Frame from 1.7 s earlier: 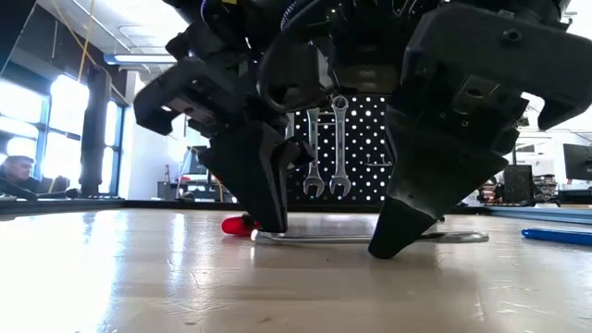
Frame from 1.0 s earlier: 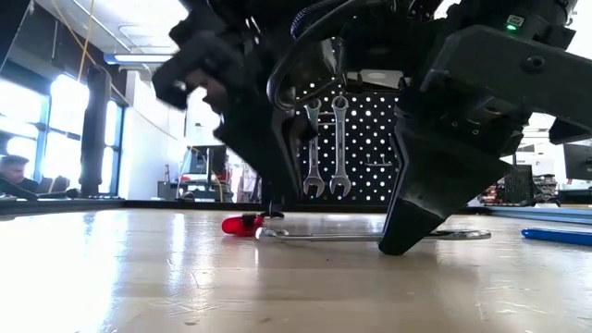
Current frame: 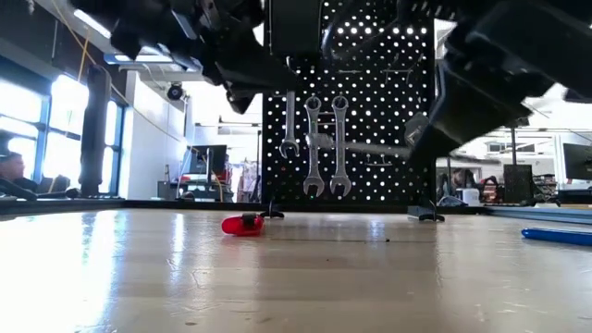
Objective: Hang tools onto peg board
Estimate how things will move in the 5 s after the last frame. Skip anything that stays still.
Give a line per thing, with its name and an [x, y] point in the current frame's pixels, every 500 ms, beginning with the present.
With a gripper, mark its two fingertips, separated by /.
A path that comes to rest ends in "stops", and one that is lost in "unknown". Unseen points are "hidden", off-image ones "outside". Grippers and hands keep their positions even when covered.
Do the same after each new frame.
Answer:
silver combination wrench: [400, 151] [364, 85] [338, 43] [320, 22] [314, 15] [314, 14] [319, 13] [321, 14] [322, 16] [326, 18] [317, 37]
robot's left gripper: [299, 83]/[299, 81] [276, 41]/[276, 38] [285, 41]/[285, 38] [285, 46]/[291, 23] [306, 39]/[314, 12] [310, 34]/[317, 11] [306, 39]/[313, 16] [304, 25]/[308, 0] [315, 16]/outside [323, 1]/outside [327, 11]/[327, 11]
robot's right gripper: [410, 166]/[410, 164] [372, 90]/[374, 90] [345, 44]/[347, 43] [323, 34]/[326, 33] [312, 24]/[315, 23] [313, 23]/[316, 22] [318, 21]/[321, 20] [319, 22]/[321, 21] [314, 24]/[317, 24] [315, 24]/[318, 23] [316, 37]/[329, 33]

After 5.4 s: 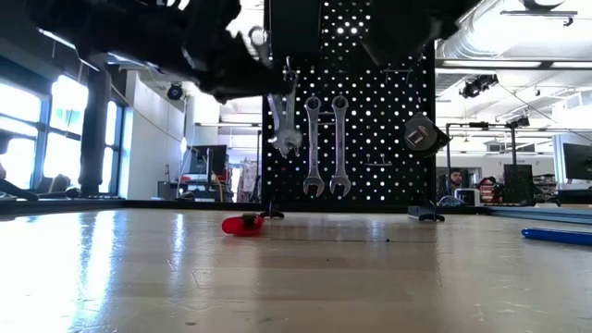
silver combination wrench: [273, 91] [256, 100] [259, 101] [262, 101] [265, 103] [269, 109] [272, 116] stops
robot's left gripper: [294, 83]/[294, 83] [273, 95]/[273, 95] [272, 88]/[272, 88] [271, 98]/[271, 98] [281, 103]/[281, 103] [282, 114]/[282, 114] [285, 110]/[285, 109] [280, 118]/[282, 115] [262, 138]/[264, 134] [242, 139]/[243, 137] [210, 161]/[200, 153]
robot's right gripper: [345, 70]/[358, 64] [363, 75]/[375, 70] [363, 77]/[374, 71] [363, 78]/[375, 72] [359, 78]/[372, 72] [360, 79]/[372, 74] [359, 79]/[371, 74] [359, 79]/[371, 74] [363, 86]/[374, 81] [384, 108]/[393, 102] [443, 150]/[444, 139]

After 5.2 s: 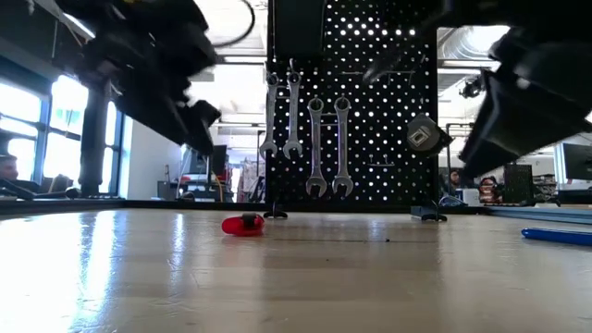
red utility knife: [243, 225] [243, 225] [226, 224] [232, 208] [262, 183] [275, 201] [283, 232] [283, 224] [288, 223] [294, 226] [295, 159]
robot's left gripper: [211, 150]/[188, 141] [248, 192]/[216, 197] [262, 221]/[226, 228] [238, 250]/[216, 252] [260, 204]/[249, 205] [285, 142]/[285, 142] [274, 164]/[270, 163] [302, 215]/[290, 212] [293, 255]/[292, 266] [303, 228]/[298, 238] [306, 157]/[302, 164]
robot's right gripper: [462, 172]/[461, 158] [477, 188]/[473, 173] [485, 179]/[481, 164] [489, 173]/[484, 159] [493, 169]/[488, 158] [486, 157]/[484, 150] [482, 154]/[480, 147] [477, 150]/[476, 143] [474, 147]/[474, 140] [473, 146]/[473, 140] [465, 132]/[468, 130]

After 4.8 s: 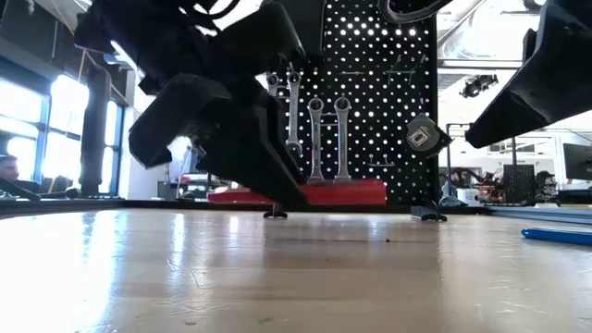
red utility knife: [298, 194] [293, 103] [291, 44] hidden hidden hidden hidden hidden hidden hidden hidden
robot's left gripper: [307, 190]/[302, 199] [299, 106]/[296, 112] outside/[304, 5] outside outside outside outside outside outside outside outside
robot's right gripper: [468, 141]/[470, 137] [449, 86]/[455, 89] outside outside outside outside outside outside outside outside outside

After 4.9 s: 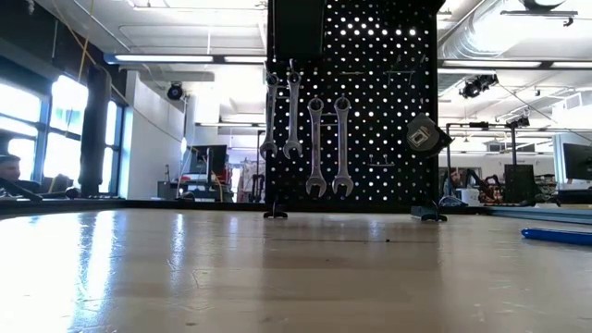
blue T-handle hex key: [566, 238] [566, 238] [566, 238] [566, 238] [566, 238] [566, 238] [566, 238] [566, 238] [563, 238] [533, 241] [525, 241]
robot's left gripper: outside [250, 16]/[241, 19] [260, 19]/[251, 21] [259, 18]/[250, 19] [260, 18]/[250, 19] [261, 19]/[252, 20] [286, 49]/[277, 48] [319, 132]/[310, 139] [340, 128]/[334, 133] [354, 118]/[353, 119] [399, 202]/[402, 198]
robot's right gripper: outside outside outside outside outside outside outside/[564, 43] outside outside [534, 202]/[534, 202] [548, 208]/[541, 208]

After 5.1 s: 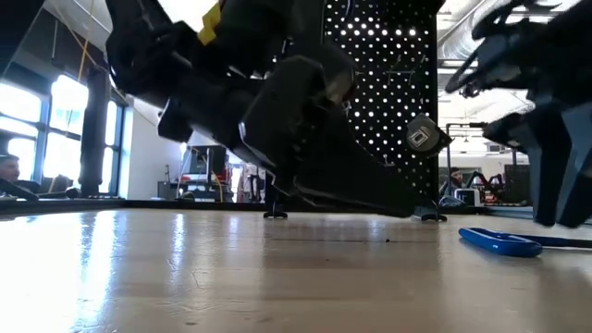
blue T-handle hex key: [525, 241] [516, 243] [483, 240] [481, 240] [479, 240] [476, 240] [474, 240] [464, 245] [454, 250] [444, 255] [444, 255]
robot's left gripper: [407, 206]/[413, 201] [409, 210]/[418, 206] [394, 233]/[404, 228] [390, 239]/[398, 235] [404, 211]/[408, 214] [410, 198]/[416, 200] [400, 209]/[409, 210] [397, 201]/[407, 202] [382, 234]/[369, 235] [356, 263]/[334, 272] [353, 268]/[333, 280]
robot's right gripper: [556, 224]/[540, 223] [519, 267]/[517, 266] [448, 223]/[448, 223] [492, 228]/[488, 227] outside/[574, 237] outside outside outside outside outside [501, 148]/[485, 152]

